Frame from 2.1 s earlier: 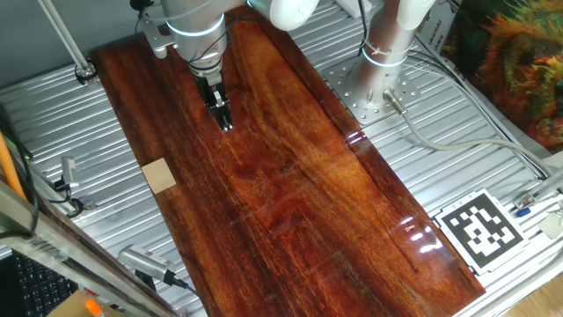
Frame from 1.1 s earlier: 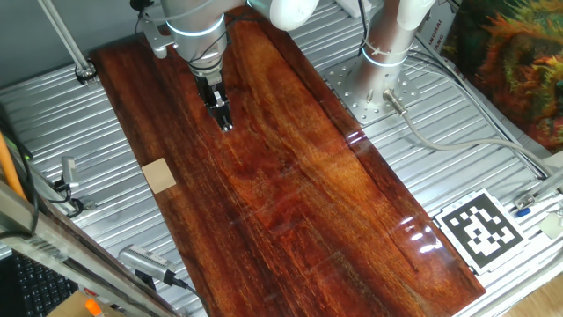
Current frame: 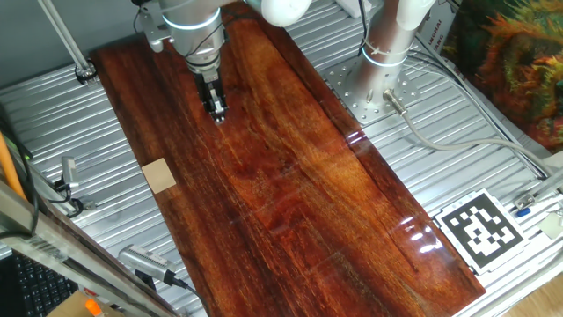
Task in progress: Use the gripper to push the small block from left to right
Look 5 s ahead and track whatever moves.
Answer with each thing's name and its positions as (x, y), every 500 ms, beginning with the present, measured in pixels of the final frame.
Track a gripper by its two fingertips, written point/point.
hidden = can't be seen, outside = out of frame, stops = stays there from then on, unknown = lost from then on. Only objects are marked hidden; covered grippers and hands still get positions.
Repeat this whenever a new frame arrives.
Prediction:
gripper: (219, 124)/(214, 113) (212, 119)/(212, 119) (185, 129)/(185, 129) (158, 142)/(158, 142) (149, 149)/(149, 149) (137, 161)/(137, 161) (130, 170)/(130, 170) (131, 172)/(131, 172) (132, 175)/(132, 175) (134, 179)/(134, 179) (130, 184)/(130, 184)

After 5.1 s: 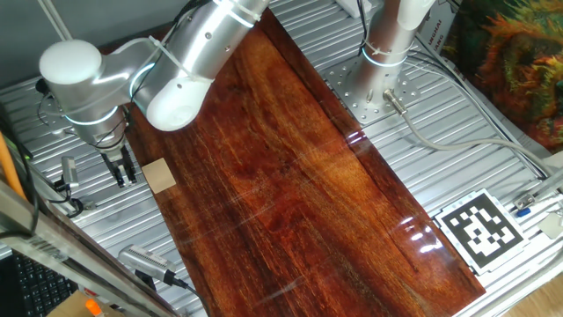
small wooden block: (158, 176) (158, 176) (158, 176) (158, 176) (158, 176) (158, 176) (161, 176) (166, 176) (168, 174) (174, 171) (184, 166)
gripper: (130, 184)/(130, 184) (132, 185)/(132, 185) (132, 185)/(132, 185) (134, 186)/(134, 186) (135, 188)/(135, 188) (137, 187)/(137, 187) (141, 185)/(141, 185) (149, 187)/(149, 187) (151, 187)/(151, 187) (156, 181)/(156, 181) (166, 175)/(166, 175)

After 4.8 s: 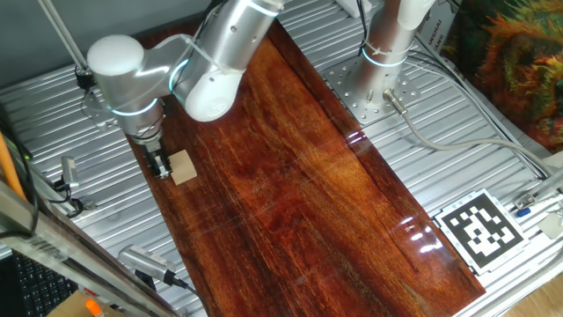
small wooden block: (181, 167) (187, 165) (195, 161) (202, 157) (211, 154) (215, 153) (217, 152) (221, 150) (227, 147) (232, 145) (238, 143)
gripper: (161, 178)/(161, 178) (171, 175)/(171, 175) (179, 173)/(179, 173) (187, 168)/(187, 168) (193, 166)/(193, 166) (200, 165)/(200, 165) (203, 167)/(203, 167) (207, 165)/(207, 165) (211, 161)/(211, 161) (215, 159)/(215, 159) (223, 157)/(223, 157)

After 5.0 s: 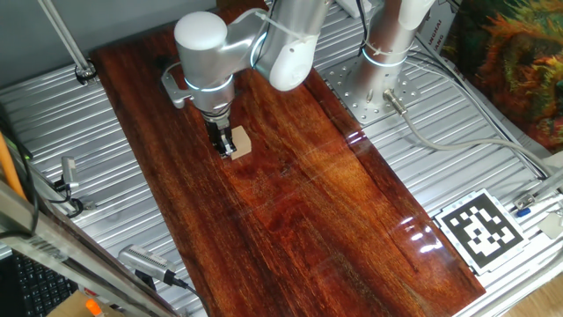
small wooden block: (238, 143) (241, 141) (245, 140) (247, 139) stops
gripper: (223, 157)/(223, 157) (226, 156)/(226, 156) (231, 154)/(231, 154) (234, 153)/(234, 153) (235, 153)/(235, 153) (237, 152)/(237, 152) (235, 153)/(235, 153) (224, 155)/(224, 155) (224, 154)/(224, 154) (207, 158)/(207, 158) (190, 158)/(190, 158)

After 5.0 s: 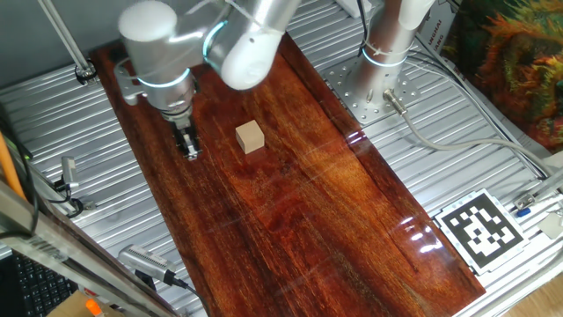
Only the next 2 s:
gripper: (190, 158)/(190, 158) (185, 154)/(185, 154) (182, 153)/(182, 153) stops

